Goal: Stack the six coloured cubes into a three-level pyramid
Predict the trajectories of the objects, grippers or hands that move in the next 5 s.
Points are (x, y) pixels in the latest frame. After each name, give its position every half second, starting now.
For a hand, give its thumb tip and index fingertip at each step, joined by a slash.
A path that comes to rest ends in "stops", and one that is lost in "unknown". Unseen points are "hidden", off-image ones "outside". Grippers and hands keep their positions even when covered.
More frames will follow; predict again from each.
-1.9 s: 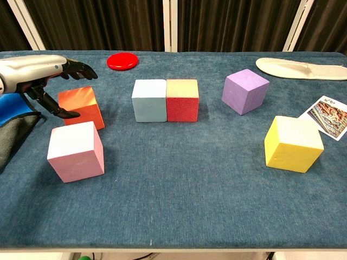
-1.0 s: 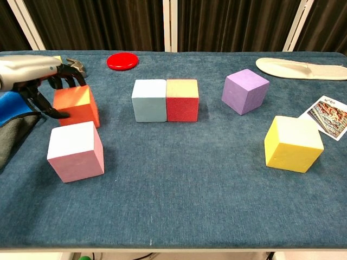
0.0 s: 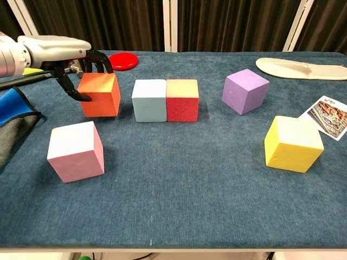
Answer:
orange cube: (99, 95) (108, 97) (111, 98) (113, 100) (115, 100) (117, 100) (116, 101) (115, 101) (115, 101) (128, 99) (128, 99)
light blue cube: (150, 100) (150, 100) (150, 100) (150, 100) (150, 100) (151, 100) (152, 100) (152, 100) (152, 100) (160, 99) (160, 99)
red cube: (182, 100) (182, 100) (182, 100) (182, 100) (183, 100) (184, 100) (184, 100) (184, 100) (184, 100) (192, 99) (192, 99)
left robot hand: (91, 100)/(112, 74) (100, 101)/(120, 76) (104, 103)/(124, 78) (107, 105)/(126, 80) (109, 105)/(129, 81) (117, 105)/(131, 81) (116, 108)/(130, 80) (101, 101)/(118, 69) (94, 101)/(110, 70) (112, 100)/(127, 71) (93, 89)/(108, 57)

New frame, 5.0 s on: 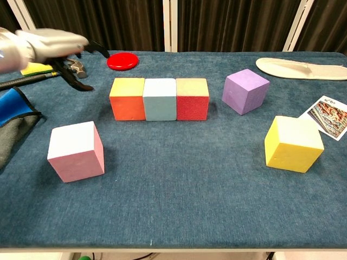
pink cube: (76, 151) (76, 151) (76, 151) (76, 151) (77, 152) (67, 95) (104, 57) (129, 60) (140, 66) (141, 69) (142, 71)
left robot hand: (93, 89)/(108, 57) (40, 83)/(59, 40) (48, 113)/(68, 71) (63, 152)/(90, 103) (72, 165)/(92, 121) (61, 109)/(80, 63) (97, 66)/(119, 28) (126, 64)/(142, 35) (137, 71)/(152, 41) (138, 74)/(154, 44) (140, 76)/(155, 46)

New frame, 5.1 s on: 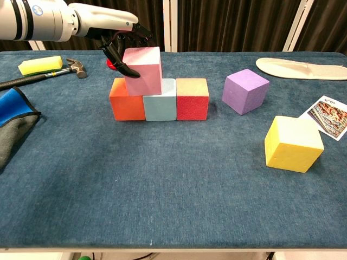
left robot hand: (140, 76)/(155, 47) (139, 76)/(155, 47) (139, 77)/(155, 48) (144, 73)/(154, 48) (142, 75)/(155, 48) (137, 79)/(156, 48) (136, 78)/(154, 48) (136, 78)/(154, 48) (135, 81)/(158, 47) (123, 60)/(146, 25) (55, 64)/(76, 23)

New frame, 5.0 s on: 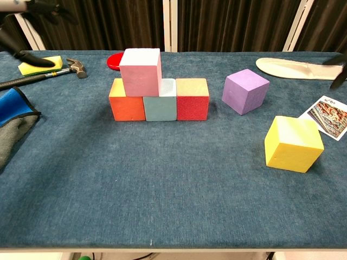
yellow cube: (293, 144) (293, 144) (289, 138) (255, 58) (210, 52) (191, 61) (182, 68) (183, 71) (181, 69) (178, 70) (177, 71)
left robot hand: (55, 64)/(76, 23) (44, 78)/(67, 34) (33, 74)/(56, 25) (15, 73)/(33, 19) (8, 85)/(28, 32) (9, 88)/(29, 36) (8, 90)/(29, 39) (9, 92)/(29, 40) (9, 92)/(29, 41) (8, 94)/(29, 43) (9, 96)/(30, 45)
right robot hand: (346, 125)/(323, 64) (322, 160)/(299, 99) (303, 146)/(288, 112) (270, 62)/(249, 29) (222, 54)/(205, 27) (202, 62)/(187, 36) (193, 69)/(179, 44) (196, 75)/(176, 41) (195, 74)/(175, 39) (191, 74)/(173, 40) (190, 77)/(173, 42)

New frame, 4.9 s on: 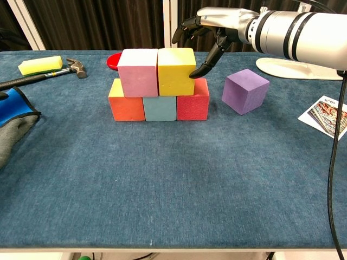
right robot hand: (189, 76)/(173, 43) (194, 79)/(174, 38) (191, 78)/(167, 24) (165, 81)/(141, 25) (148, 85)/(123, 30) (147, 85)/(124, 33) (148, 87)/(124, 35) (150, 88)/(125, 37) (153, 89)/(128, 37) (154, 89)/(130, 37) (155, 91)/(133, 39)

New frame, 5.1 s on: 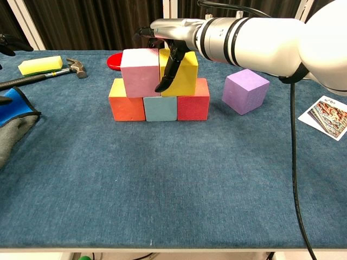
purple cube: (245, 92) (245, 92) (245, 92) (245, 92) (245, 91) (247, 79) (241, 36) (197, 24) (170, 27) (167, 36) (167, 36)
left robot hand: (12, 100)/(33, 50) (12, 100)/(34, 49) (11, 98)/(31, 47) (7, 96)/(28, 46) (6, 96)/(25, 46) (3, 93)/(21, 43) (2, 76)/(13, 25) (12, 62)/(17, 9) (15, 58)/(19, 3) (11, 55)/(15, 2) (12, 57)/(15, 3)
right robot hand: (155, 91)/(133, 39) (158, 85)/(136, 32) (245, 82)/(214, 33) (275, 91)/(239, 49) (259, 95)/(226, 60) (259, 86)/(238, 56) (254, 46)/(237, 8) (207, 30)/(191, 2) (178, 33)/(167, 2) (175, 37)/(166, 6) (189, 40)/(167, 6)

